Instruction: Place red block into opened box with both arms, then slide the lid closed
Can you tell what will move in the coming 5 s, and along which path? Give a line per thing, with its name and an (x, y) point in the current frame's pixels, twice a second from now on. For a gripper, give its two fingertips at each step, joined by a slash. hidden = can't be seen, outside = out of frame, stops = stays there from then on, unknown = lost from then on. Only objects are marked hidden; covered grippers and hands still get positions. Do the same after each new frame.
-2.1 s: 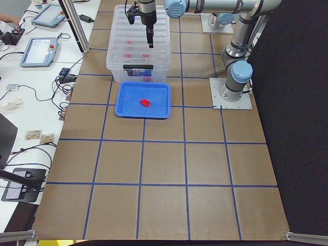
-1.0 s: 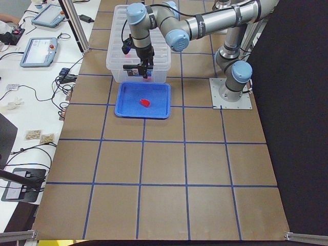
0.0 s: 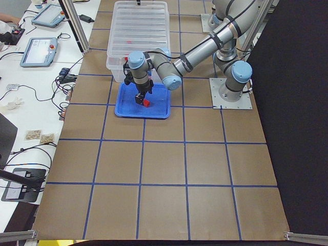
red block: (145, 103) (145, 103) (145, 103) (141, 97) (137, 90) (136, 74) (138, 51) (141, 54) (144, 59) hidden hidden
translucent ribbed box lid: (139, 28) (140, 22) (140, 16) (141, 14) (141, 11) stops
left gripper: (138, 104)/(141, 99) (138, 107)/(143, 101) (138, 110)/(144, 102) (137, 102)/(140, 96) (135, 95)/(136, 90) (136, 78)/(135, 74) (138, 55)/(138, 50) (142, 58)/(141, 54) (145, 64)/(144, 60) (147, 69)/(145, 65) (147, 71)/(145, 66)

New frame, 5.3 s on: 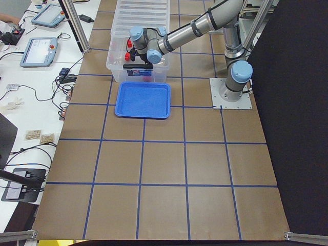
translucent ribbed box lid: (141, 10) (141, 10) (141, 10) (141, 10) (141, 10) (141, 11) (141, 12) (141, 14) (140, 16) (140, 22) (140, 28)
left gripper: (148, 72)/(146, 67) (144, 67)/(142, 62) (141, 61)/(139, 56) (141, 55)/(140, 50) (146, 48)/(145, 44) (150, 44)/(149, 39) stops

